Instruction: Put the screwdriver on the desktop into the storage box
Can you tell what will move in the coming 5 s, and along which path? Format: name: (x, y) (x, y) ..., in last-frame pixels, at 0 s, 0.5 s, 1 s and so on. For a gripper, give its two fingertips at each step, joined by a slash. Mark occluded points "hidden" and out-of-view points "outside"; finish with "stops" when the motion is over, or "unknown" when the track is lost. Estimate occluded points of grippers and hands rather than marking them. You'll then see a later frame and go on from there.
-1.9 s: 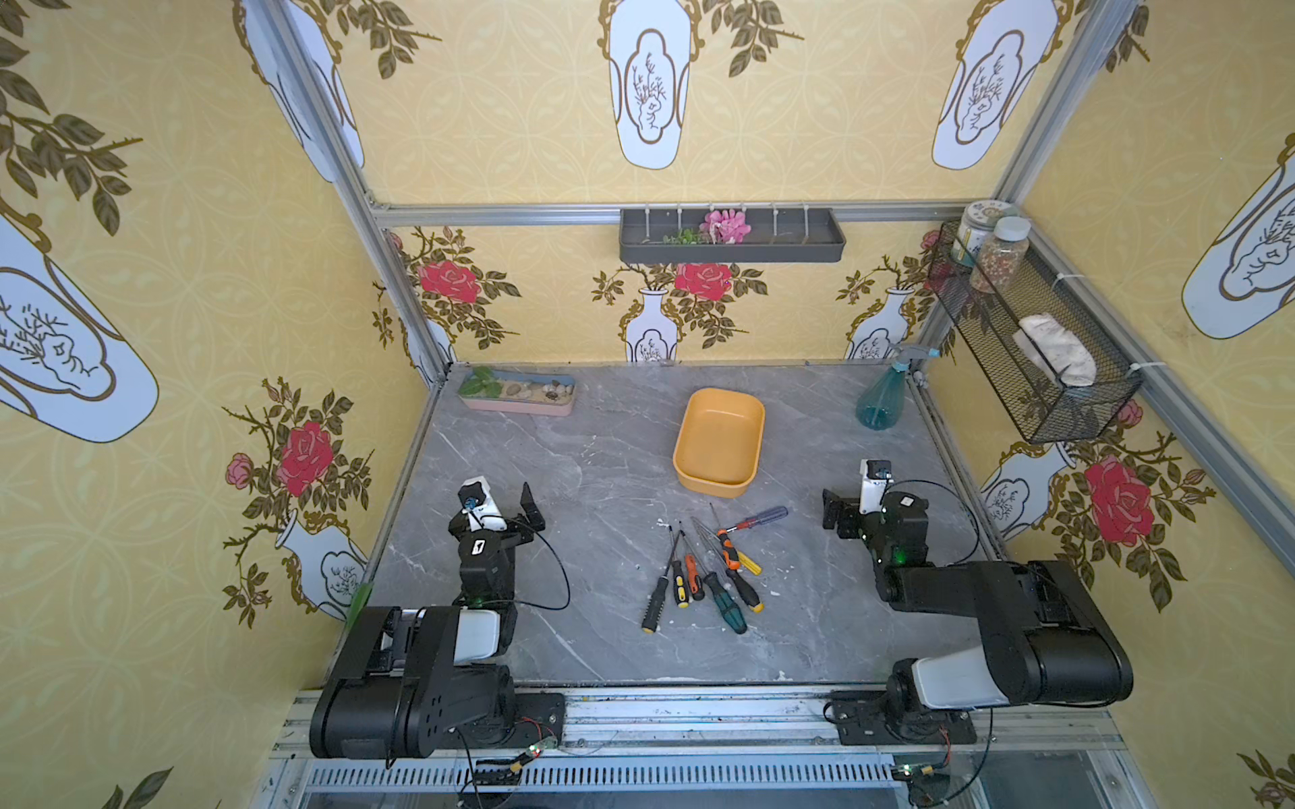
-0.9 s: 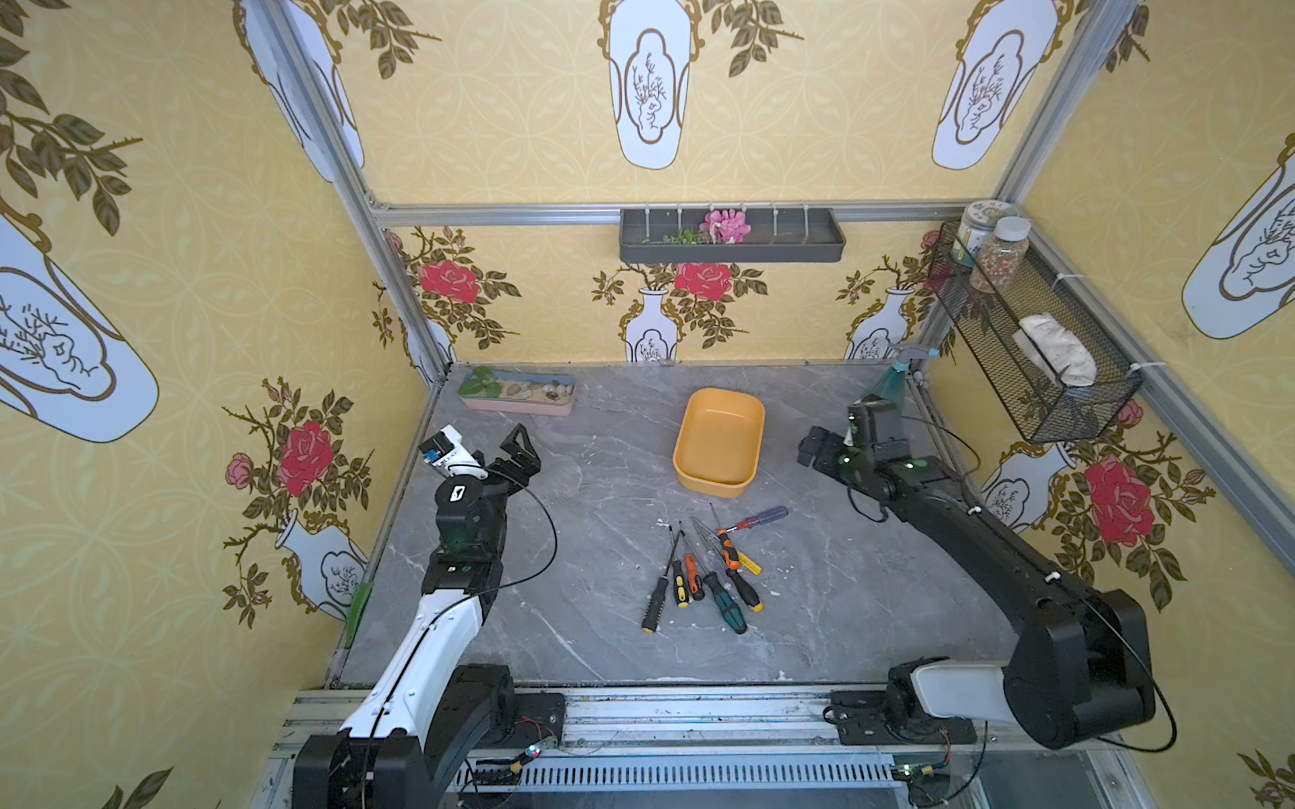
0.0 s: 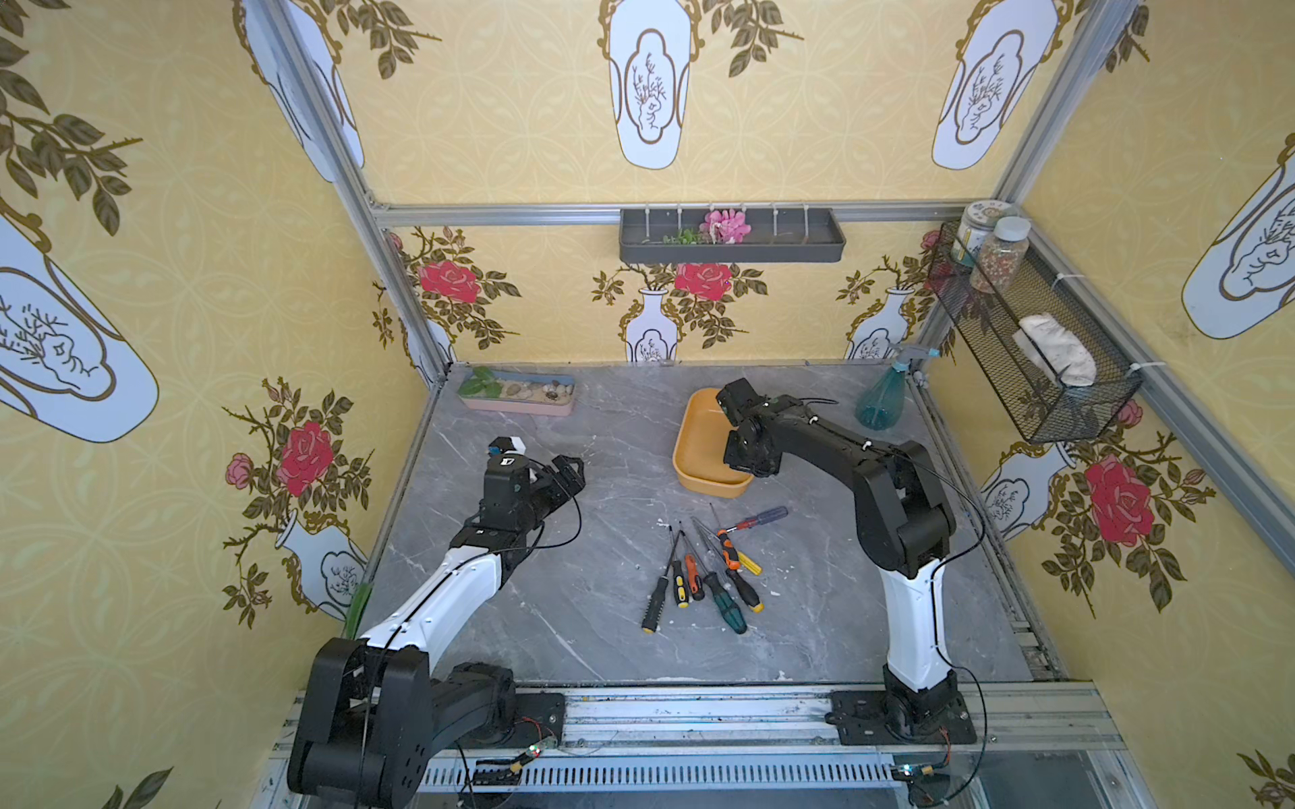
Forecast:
yellow storage box: (718, 441) (667, 453) (615, 465) stops
long black screwdriver: (662, 582) (662, 582) (662, 582) (662, 582) (662, 582) (661, 582) (653, 573) (628, 526) (604, 479) stops
left gripper: (560, 457)/(583, 465) (560, 463)/(581, 473) (559, 469)/(579, 481) (615, 549)/(634, 543) (637, 600)/(663, 593) (639, 608)/(668, 605) (643, 597)/(657, 597) (619, 549)/(632, 549) (596, 501)/(608, 501) (591, 490)/(611, 489) (584, 453)/(608, 472)
right gripper: (736, 467)/(755, 473) (689, 478)/(707, 483) (641, 489)/(660, 493) (705, 484)/(723, 488) (754, 501)/(774, 508) (769, 514)/(791, 524) (767, 512)/(790, 522) (759, 505)/(782, 515) (750, 497)/(775, 507) (722, 502)/(747, 511) (677, 551)/(705, 550)

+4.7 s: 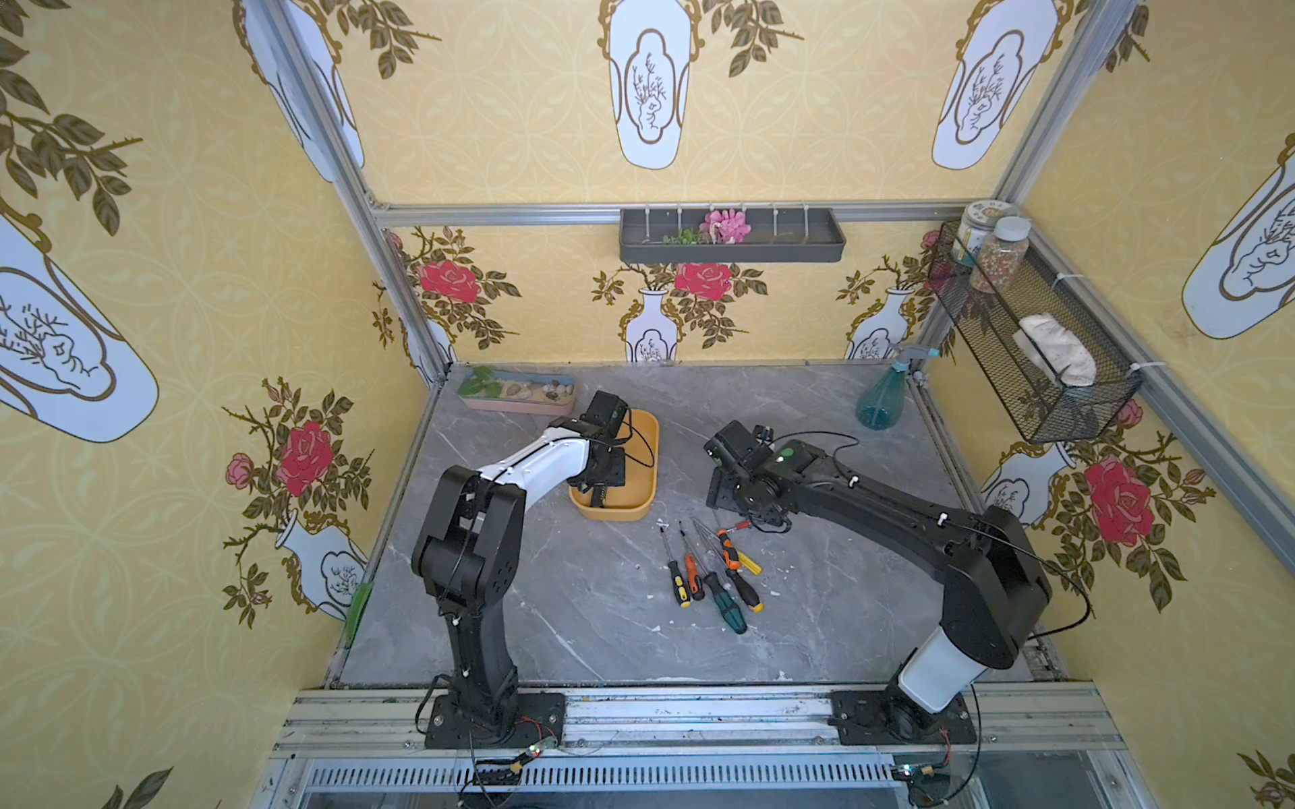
black and yellow striped screwdriver: (676, 570) (676, 570) (676, 570) (676, 570) (670, 559) (646, 513) (639, 499) (632, 485) (629, 479) (633, 483) (639, 489)
left gripper: (591, 489)/(615, 487) (579, 429)/(603, 461) (563, 449)/(585, 475) (562, 449)/(584, 475) (557, 447)/(579, 474) (552, 450)/(572, 475) (562, 456)/(578, 473) (571, 461)/(584, 472) (575, 466)/(587, 471) (581, 478)/(594, 480) (593, 496)/(605, 496)
right gripper: (708, 506)/(735, 514) (656, 580)/(686, 574) (656, 576)/(684, 570) (658, 574)/(681, 568) (661, 561)/(673, 557) (640, 512)/(653, 510) (631, 492)/(650, 494) (623, 473)/(647, 478) (647, 479)/(672, 483) (670, 509)/(695, 510) (678, 544)/(704, 542)

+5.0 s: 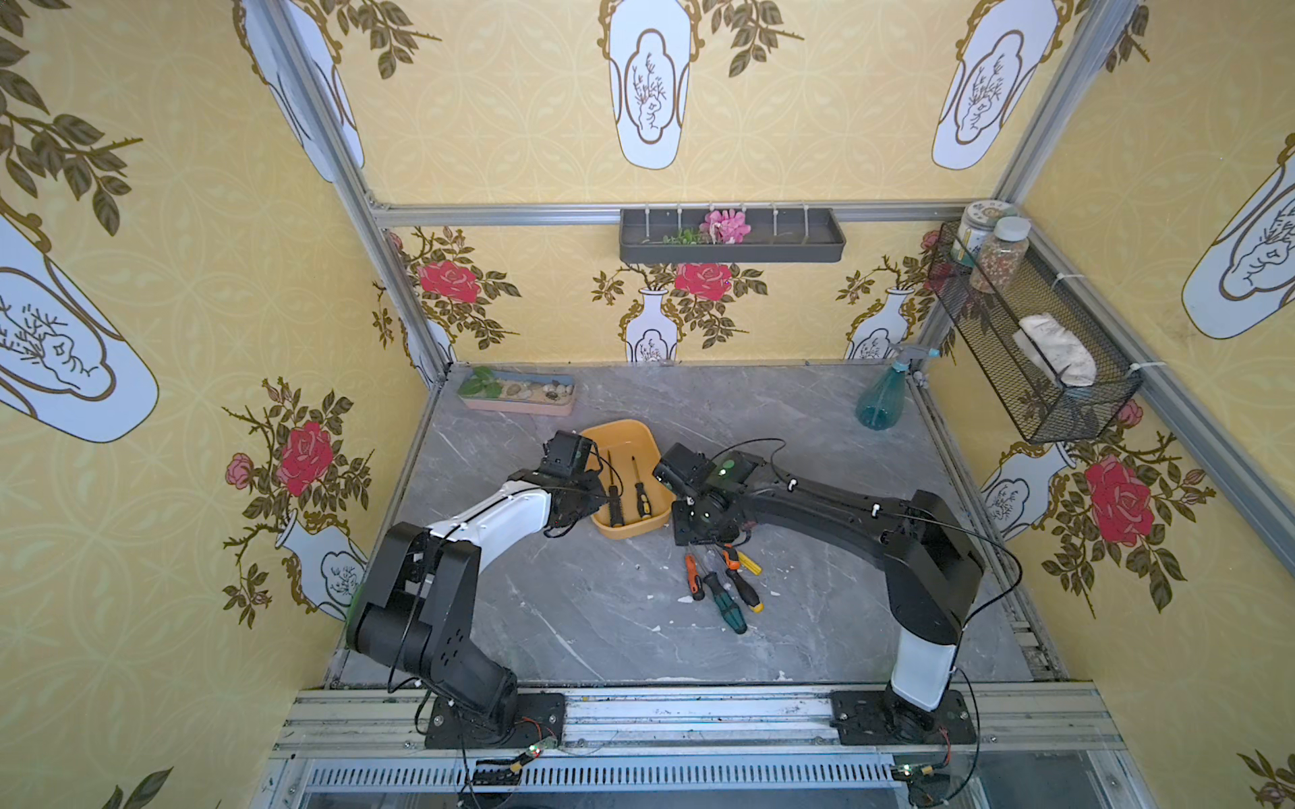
orange-handled screwdriver: (692, 564) (692, 564) (692, 564) (692, 564) (679, 549) (648, 504) (639, 494) stops
left gripper: (593, 496)/(605, 496) (589, 504)/(601, 504) (571, 477)/(589, 498) (566, 474)/(584, 494) (560, 472)/(577, 491) (552, 475)/(568, 491) (554, 476)/(570, 492) (558, 477)/(574, 493) (562, 480)/(577, 496) stops
right gripper: (678, 544)/(704, 542) (678, 570)/(704, 566) (678, 572)/(702, 568) (683, 571)/(697, 568) (673, 552)/(685, 550) (642, 507)/(654, 505) (641, 507)/(658, 504) (649, 519)/(670, 514) (667, 551)/(693, 544) (694, 600)/(721, 593) (695, 599)/(714, 594)

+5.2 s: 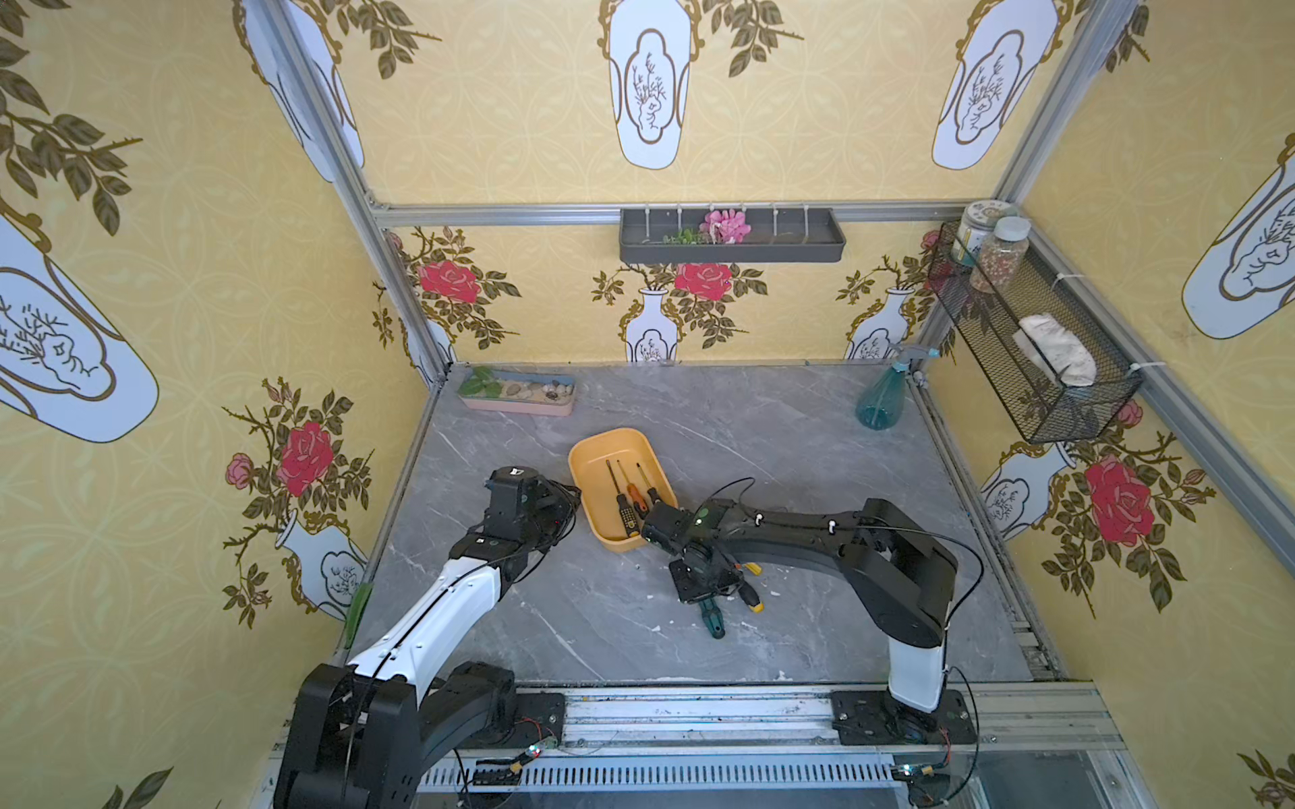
green-handled screwdriver: (704, 593) (674, 540) (627, 502) (606, 500) (601, 505) (599, 506) (610, 503) stops
small black and orange screwdriver: hidden (726, 542) (726, 542) (726, 542) (726, 542) (726, 542) (726, 542) (726, 542) (726, 542) (724, 544) (689, 520)
left gripper: (564, 487)/(579, 502) (564, 487)/(579, 502) (559, 491)/(573, 506) (559, 496)/(575, 509) (567, 493)/(582, 504) (575, 491)/(589, 499) (589, 491)/(603, 495) (591, 487)/(605, 493) (586, 481)/(601, 493) stops
right gripper: (696, 599)/(710, 595) (667, 546)/(681, 542) (621, 504)/(635, 501) (596, 500)/(617, 496) (624, 490)/(647, 487) (664, 505)/(687, 504) (692, 536)/(716, 533) (706, 543)/(729, 540) (713, 540)/(734, 538) (716, 538)/(728, 536) (681, 518)/(693, 515)

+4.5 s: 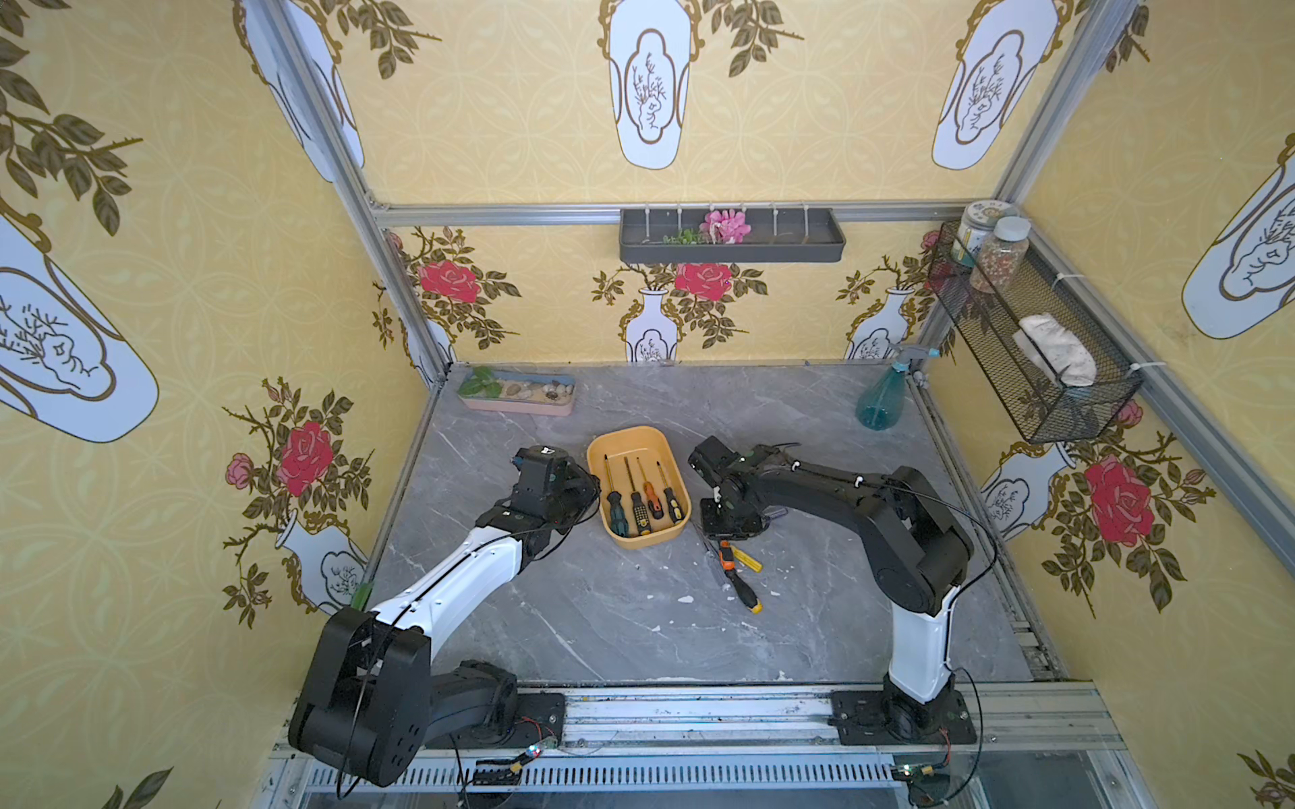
small black and orange screwdriver: (724, 544) (689, 520) (652, 507) (631, 507) stops
small clear-handled screwdriver: (708, 540) (708, 540) (708, 540) (708, 540) (708, 540) hidden hidden hidden hidden hidden (656, 504)
right gripper: (716, 538)/(728, 536) (681, 518)/(693, 515) (644, 505)/(656, 501) (622, 503)/(637, 499) (650, 505)/(668, 501) (693, 556)/(713, 550) (697, 570)/(718, 563) (694, 569)/(711, 564) (698, 568)/(710, 564) (699, 560)/(709, 556) (660, 518)/(670, 514)

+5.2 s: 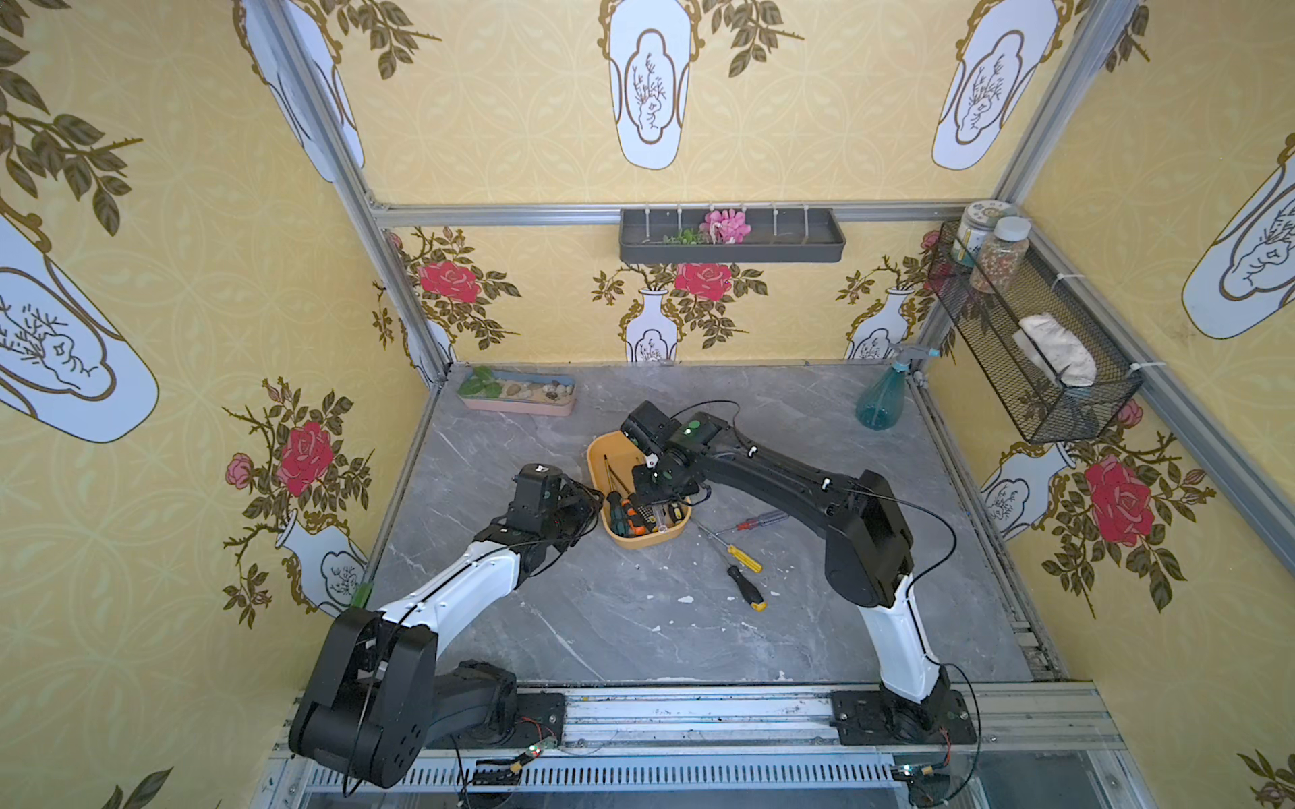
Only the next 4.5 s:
green-handled screwdriver: (615, 502) (615, 502) (615, 502) (615, 502) (617, 508) (617, 523) stops
black screwdriver with yellow cap: (739, 578) (739, 578) (739, 578) (739, 578) (739, 578) (739, 578) (736, 580) (736, 595) (735, 600) (687, 548)
left gripper: (589, 491)/(603, 502) (594, 496)/(608, 498) (596, 498)/(611, 498) (597, 499)/(611, 499) (602, 511)/(616, 508) (604, 527)/(618, 523) (600, 517)/(616, 525) (592, 492)/(610, 513) stops
right gripper: (647, 504)/(658, 500) (646, 497)/(661, 493) (647, 486)/(666, 482) (693, 517)/(715, 513) (720, 560)/(744, 554) (723, 585)/(749, 577) (725, 590)/(743, 583) (728, 601)/(742, 595) (727, 606)/(741, 600) (678, 549)/(692, 544)

